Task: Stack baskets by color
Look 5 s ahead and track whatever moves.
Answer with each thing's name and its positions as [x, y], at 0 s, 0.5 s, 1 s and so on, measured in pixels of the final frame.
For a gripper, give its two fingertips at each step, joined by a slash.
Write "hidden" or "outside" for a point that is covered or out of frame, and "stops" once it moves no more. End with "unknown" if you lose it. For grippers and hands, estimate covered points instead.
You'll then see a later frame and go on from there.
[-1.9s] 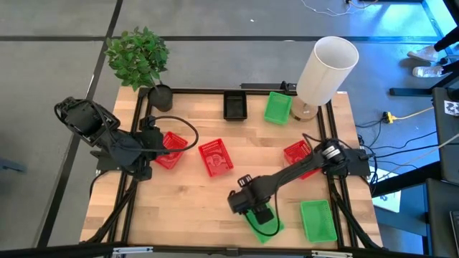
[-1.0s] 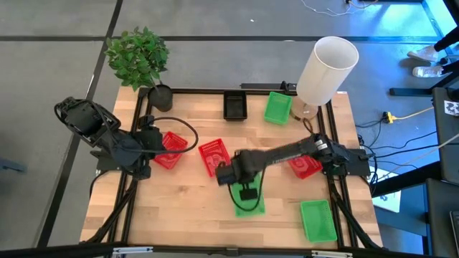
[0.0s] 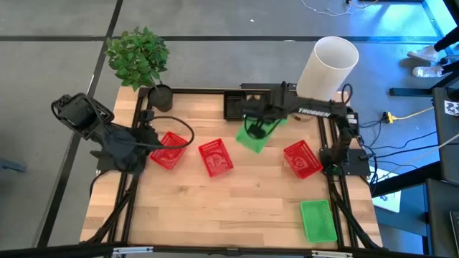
green plastic basket: [256, 133] [262, 126] [268, 119] [273, 112] [276, 110] [279, 108] [278, 111] [274, 119] [274, 122] [272, 124] [270, 125]
green plastic basket: [278, 108] [278, 108] [278, 108] [278, 108] [278, 108] [279, 109] [278, 112] [275, 119] [274, 122] [272, 124] [270, 126]
robot's left gripper: [164, 147]/[164, 147] [169, 132]/[169, 132] [170, 126]/[170, 126] stops
robot's right gripper: [265, 115]/[265, 115] [285, 89]/[285, 89] [286, 92]/[286, 92] [279, 97]/[279, 97] [282, 84]/[282, 84] [286, 89]/[286, 89] [284, 98]/[284, 98] [278, 105]/[278, 105] [277, 110]/[278, 107] stops

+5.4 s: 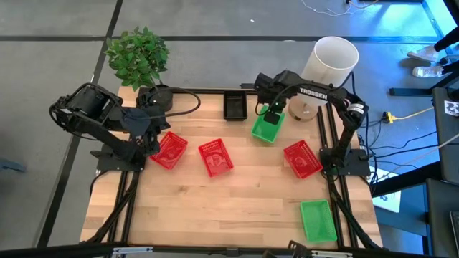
robot's left gripper: [170, 126]/[170, 126] [170, 126]/[170, 126] [170, 126]/[170, 126] [170, 126]/[170, 126] [170, 126]/[170, 126] [170, 126]/[170, 126] [169, 131]/[169, 131] [168, 136]/[168, 136] stops
robot's right gripper: [276, 110]/[276, 110] [269, 111]/[269, 111] [270, 108]/[270, 108] [270, 111]/[270, 111] [270, 109]/[270, 109] [278, 137]/[278, 137] [303, 196]/[303, 196] [307, 197]/[306, 195] [316, 206]/[314, 197] [318, 213]/[315, 205] [318, 208]/[315, 201]

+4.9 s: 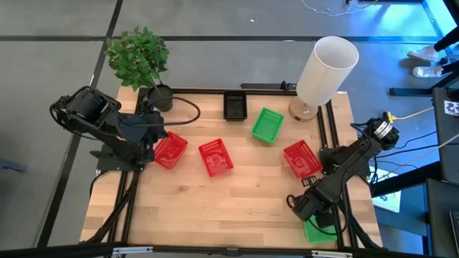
green plastic basket: [318, 221] [318, 221] [318, 221] [298, 212] [276, 175] [269, 136] [270, 121] [269, 124] stops
robot's left gripper: [168, 136]/[168, 136] [168, 135]/[168, 135] [169, 133]/[169, 133] [169, 133]/[169, 133] [169, 132]/[169, 132] [172, 124]/[172, 124] [175, 113]/[175, 113] [178, 115]/[178, 115] stops
robot's right gripper: [317, 209]/[315, 202] [315, 208]/[312, 200] [309, 205]/[308, 204] [296, 203]/[296, 203] [272, 157]/[272, 157] [269, 111]/[269, 111] [272, 109]/[272, 109] [271, 110]/[272, 109] [271, 108]/[273, 105] [260, 125]/[260, 125] [262, 144]/[262, 144]

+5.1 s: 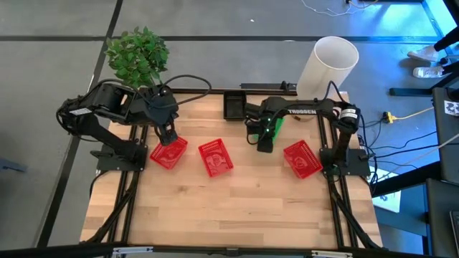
green plastic basket: [268, 125] [269, 114] [270, 105] stops
green plastic basket: [268, 126] [269, 115] [270, 106] stops
green plastic basket: [268, 125] [269, 114] [270, 105] stops
robot's left gripper: [178, 116]/[178, 116] [178, 115]/[178, 115] [178, 115]/[178, 115] [176, 121]/[176, 121] [174, 130]/[175, 131] [168, 136]/[170, 138] [175, 147]/[177, 149] [180, 151]/[182, 153] stops
robot's right gripper: [263, 146]/[263, 146] [269, 129]/[269, 129] [266, 124]/[266, 124] [245, 135]/[245, 135] [238, 140]/[237, 136] stops

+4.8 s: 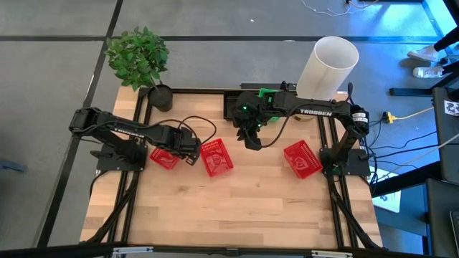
red plastic basket: [169, 150] [166, 150] [163, 149] [161, 149] [161, 147] [162, 146] [168, 142] [192, 136] [216, 147] [216, 153] [216, 155]
robot's left gripper: [182, 149]/[184, 151] [182, 152]/[184, 153] [172, 148]/[174, 149] [168, 149]/[170, 150] [169, 149]/[171, 151] [169, 149]/[171, 151] [171, 149]/[171, 149] [189, 144]/[189, 144] [205, 156]/[205, 156] [204, 160]/[204, 160] [203, 161]/[202, 162]
robot's right gripper: [238, 140]/[237, 136] [238, 140]/[238, 136] [238, 140]/[238, 136] [238, 140]/[238, 136] [238, 140]/[238, 136] [238, 138]/[238, 134] [239, 138]/[239, 135] [253, 130]/[253, 128] [267, 128]/[267, 125] [272, 138]/[271, 135] [272, 138]/[271, 135]

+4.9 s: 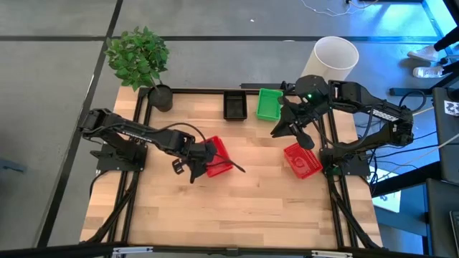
red plastic basket: [303, 159] [303, 159] [303, 159] [303, 159] [303, 159] [303, 159] [303, 159] [285, 149] [267, 140] [250, 143] [233, 146]
robot's left gripper: [203, 161]/[203, 162] [212, 156]/[210, 157] [213, 150]/[211, 152] [206, 133]/[206, 134] [195, 118]/[196, 119] [194, 114]/[194, 116] [194, 113]/[194, 115] [194, 113]/[194, 115] [193, 114]/[193, 115] [190, 110]/[190, 112] [176, 104]/[176, 106]
robot's right gripper: [272, 138]/[271, 135] [272, 138]/[271, 135] [273, 138]/[272, 135] [288, 141]/[288, 141] [292, 156]/[295, 152] [290, 163]/[294, 160] [290, 165]/[294, 162] [283, 156]/[284, 156] [256, 139]/[257, 139] [227, 138]/[227, 138] [217, 145]/[217, 145]

